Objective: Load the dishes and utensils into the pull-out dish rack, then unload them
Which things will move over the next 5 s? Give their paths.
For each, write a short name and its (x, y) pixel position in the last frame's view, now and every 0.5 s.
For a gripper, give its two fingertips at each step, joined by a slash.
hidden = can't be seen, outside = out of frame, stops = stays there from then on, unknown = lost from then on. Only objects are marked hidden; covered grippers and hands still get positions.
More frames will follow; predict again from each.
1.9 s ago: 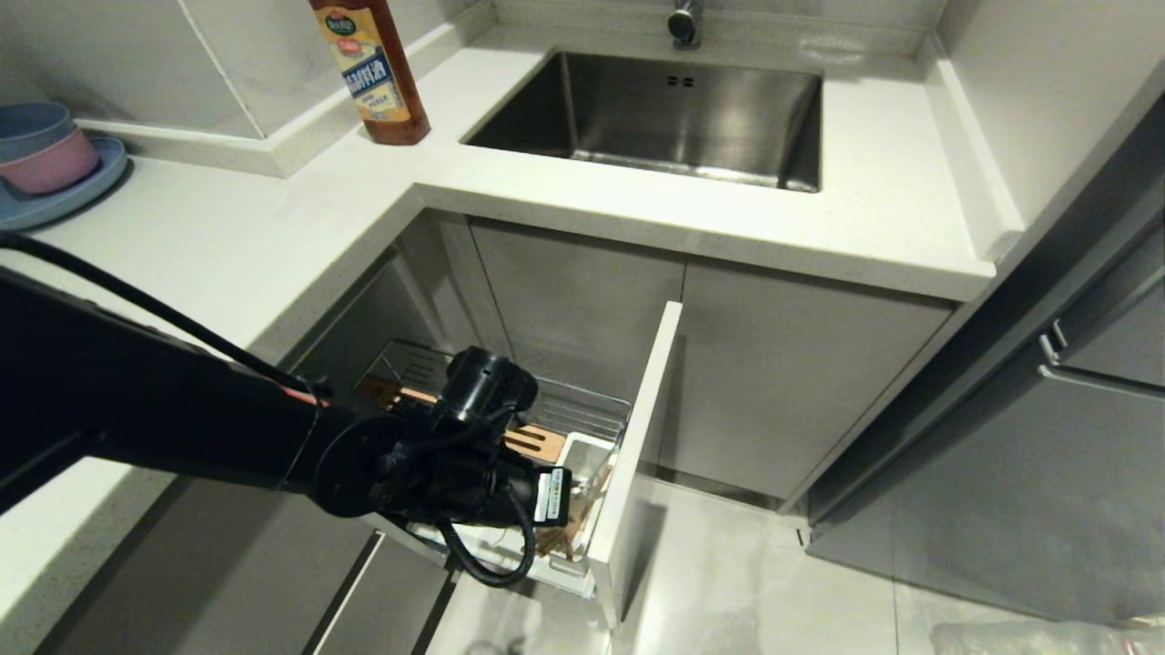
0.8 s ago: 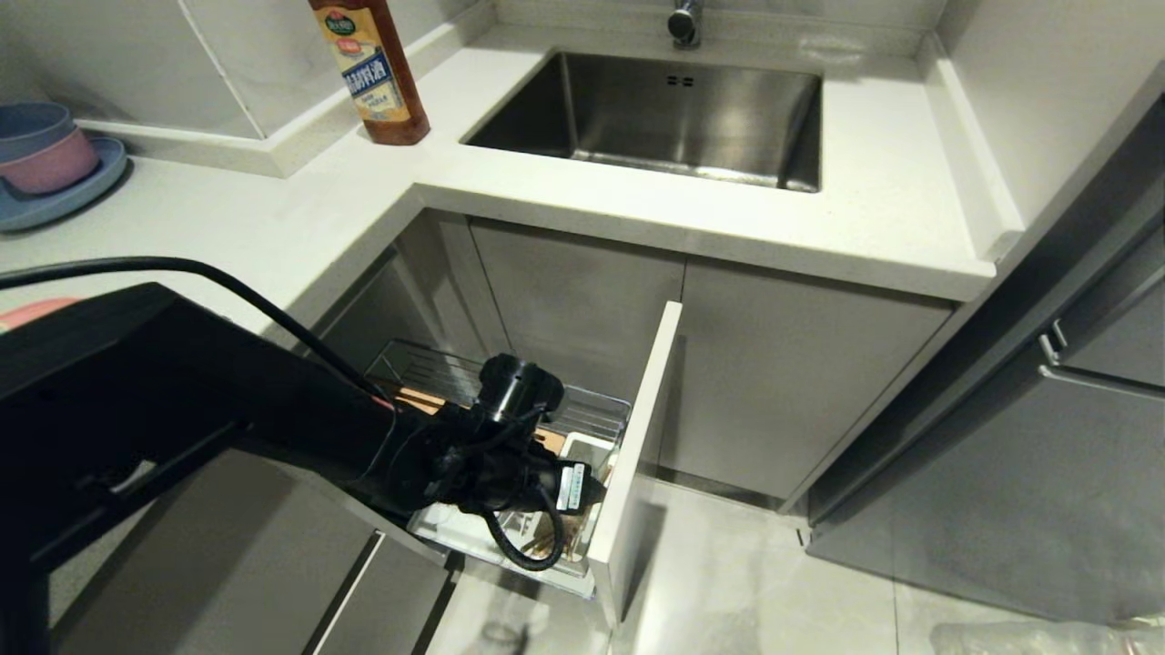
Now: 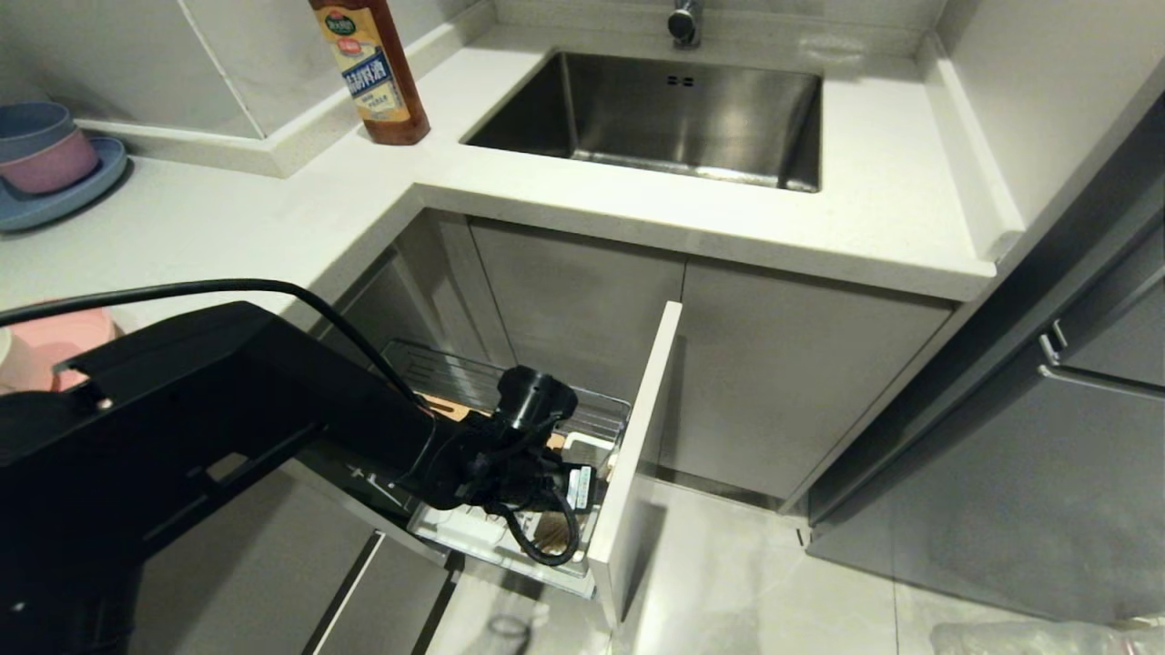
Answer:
robot's left gripper: (540, 484)/(608, 491) (539, 474)/(609, 482) (542, 477)/(613, 487) (557, 479)/(598, 485) (578, 481)/(580, 482) (576, 471)/(578, 471) (566, 453)/(569, 453) (560, 438)/(562, 438) (555, 424)/(558, 424) (546, 409)/(548, 409) (538, 391)/(541, 391)

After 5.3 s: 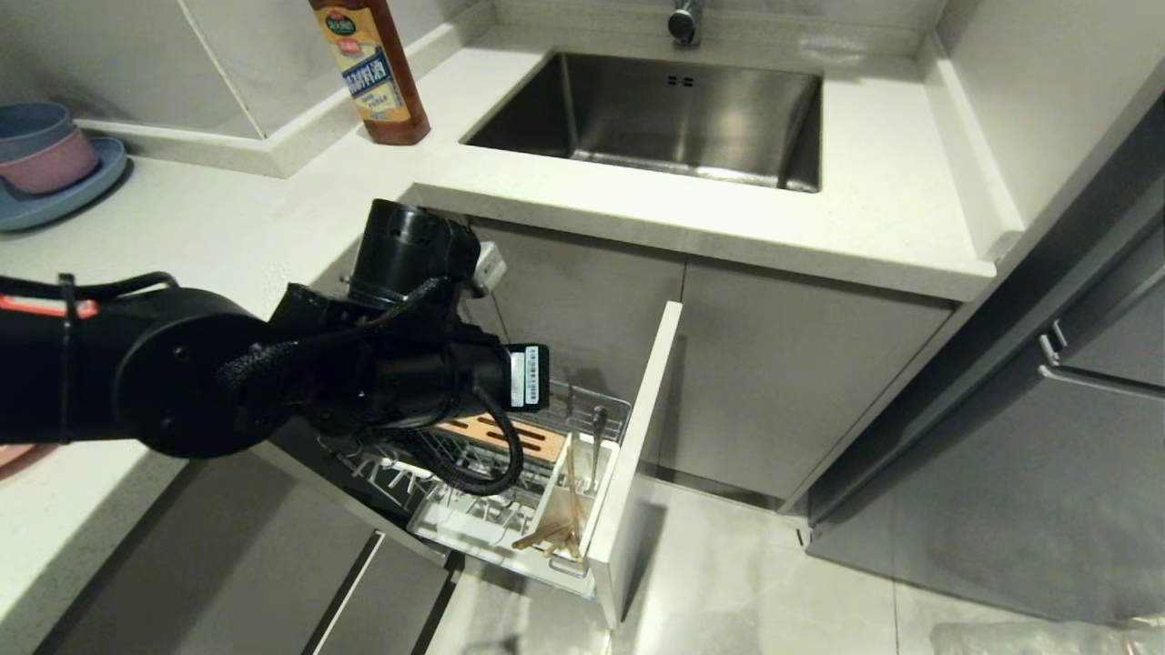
metal spoon: hidden hidden hidden (267, 180) (107, 140) (20, 202) hidden hidden hidden hidden (44, 324)
robot's left gripper: (528, 370)/(530, 370) (482, 323)/(484, 323) (378, 242)/(381, 242) (191, 134)/(195, 133) (3, 81)/(7, 80) outside outside outside outside outside (7, 286)/(11, 286)

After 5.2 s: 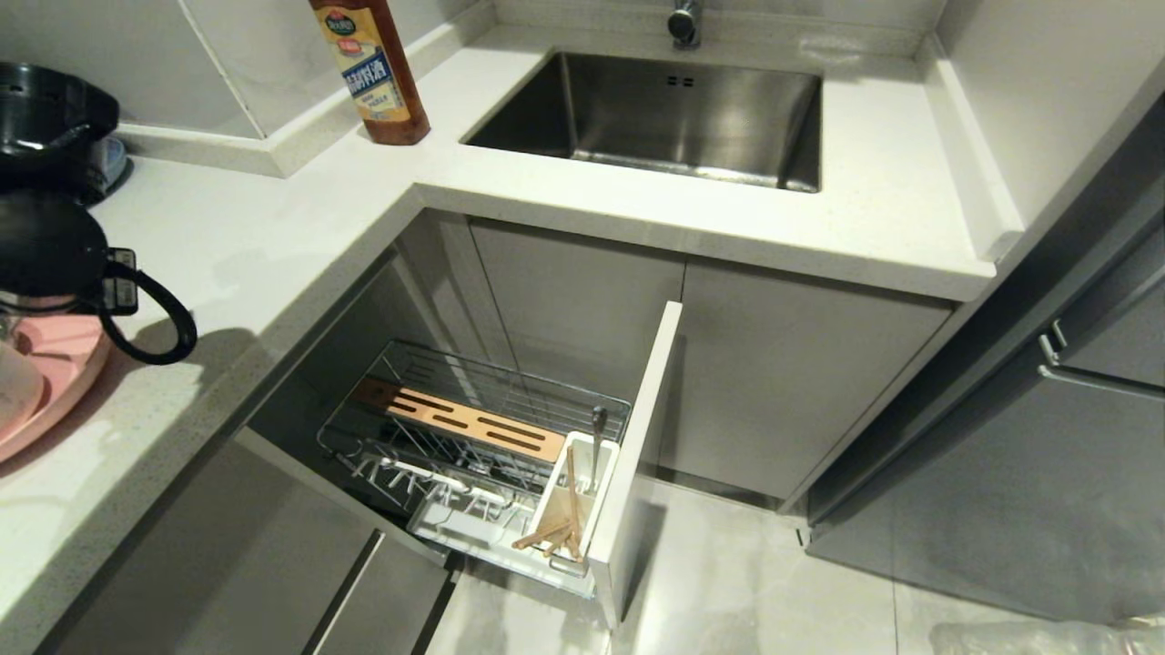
robot's left gripper: (12, 293)/(16, 293) (27, 301)/(32, 301) (14, 302)/(54, 304) outside/(94, 303) outside/(100, 250) (47, 180)/(51, 179) (216, 152)/(218, 152) (351, 327)/(352, 326) (437, 425)/(439, 424) (508, 466)/(510, 466) (533, 465)/(534, 464)

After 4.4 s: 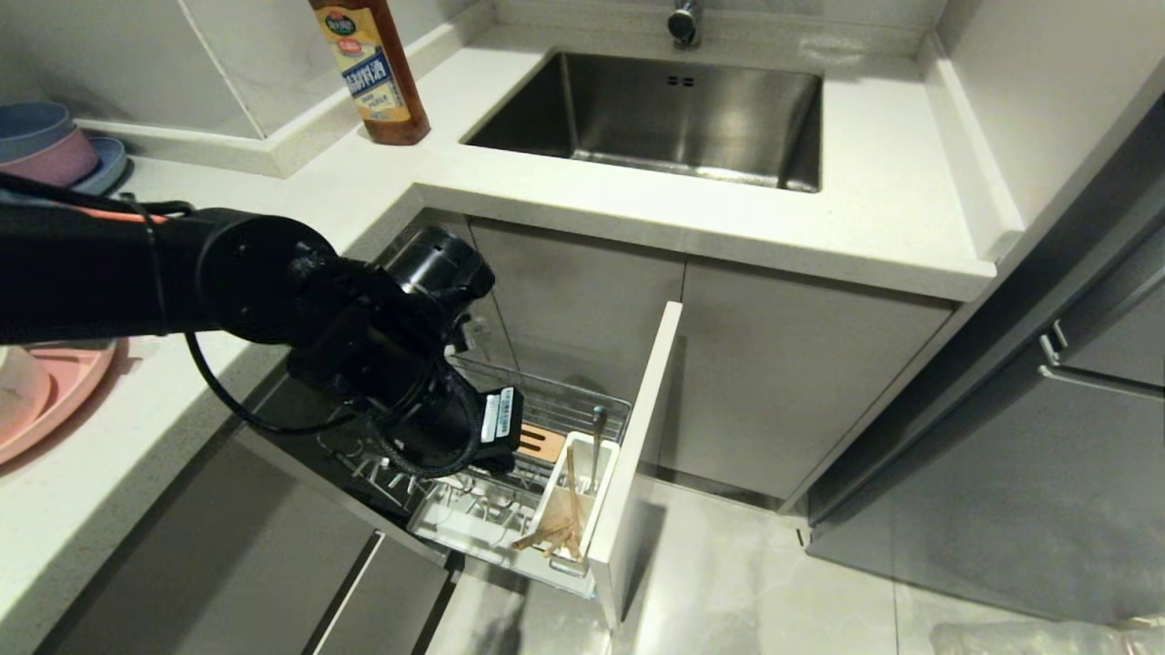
wooden chopstick: (573, 493) (573, 493) (573, 493) (573, 493) (573, 493) (573, 493) (573, 493) (570, 485) (566, 473) (558, 458) (542, 434)
robot's left gripper: (503, 462)/(504, 461) (529, 466)/(530, 465) (537, 462)/(566, 458) (530, 467)/(590, 460) (526, 468)/(595, 461) (534, 470)/(591, 463) (561, 468)/(565, 467) (563, 459)/(567, 459) (548, 425)/(552, 424) (523, 395)/(527, 395) (505, 375)/(509, 374)

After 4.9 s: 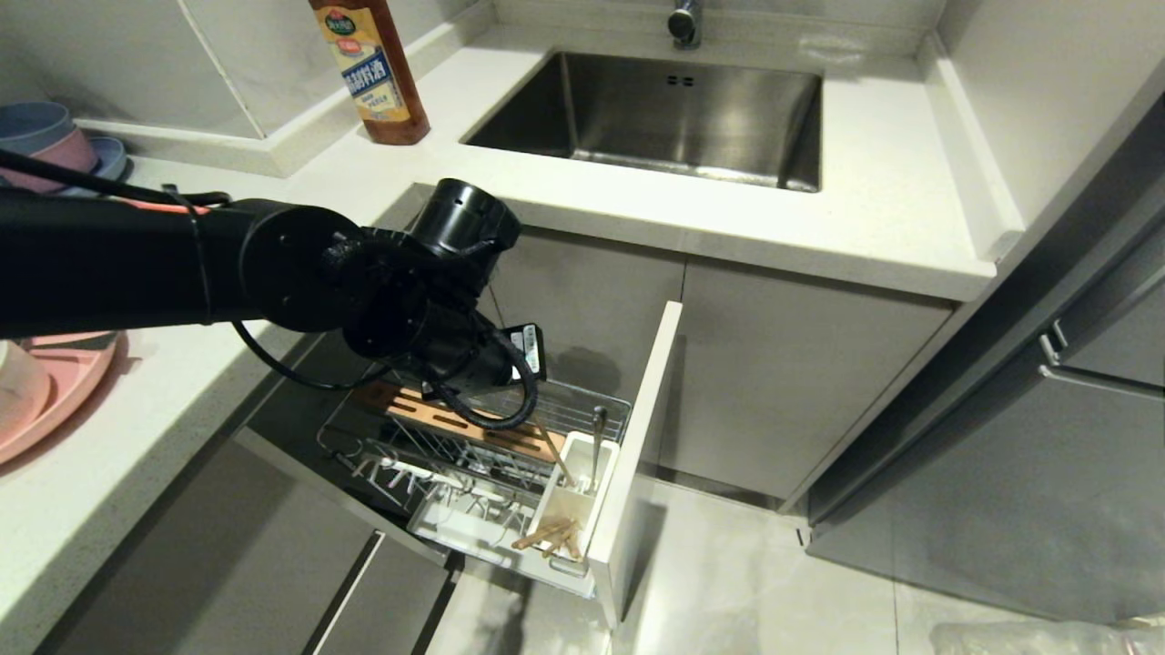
wooden chopstick: (548, 440) (525, 415) (460, 351) (331, 227) (173, 107) (29, 97) hidden hidden hidden (7, 257) hidden
robot's left gripper: (512, 377)/(516, 377) (484, 365)/(488, 364) (439, 311)/(444, 310) (282, 169)/(287, 167) outside outside stops

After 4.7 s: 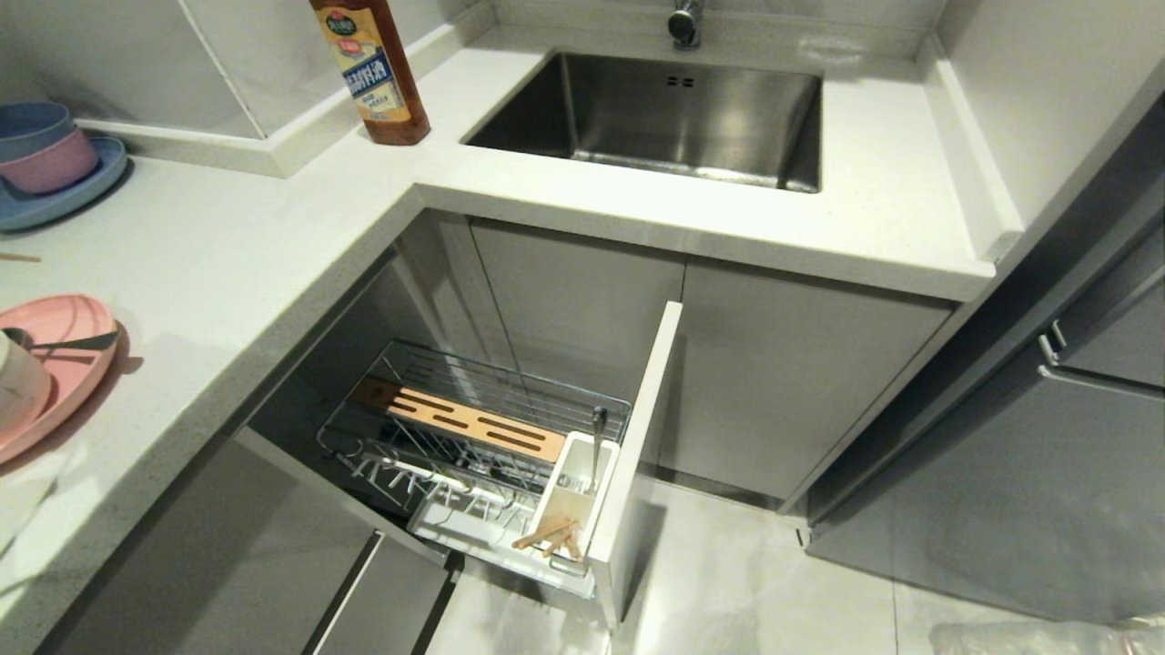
wooden chopstick: (7, 257) hidden hidden hidden hidden (15, 246) (44, 276) (33, 274) (22, 271) (15, 293) (8, 319)

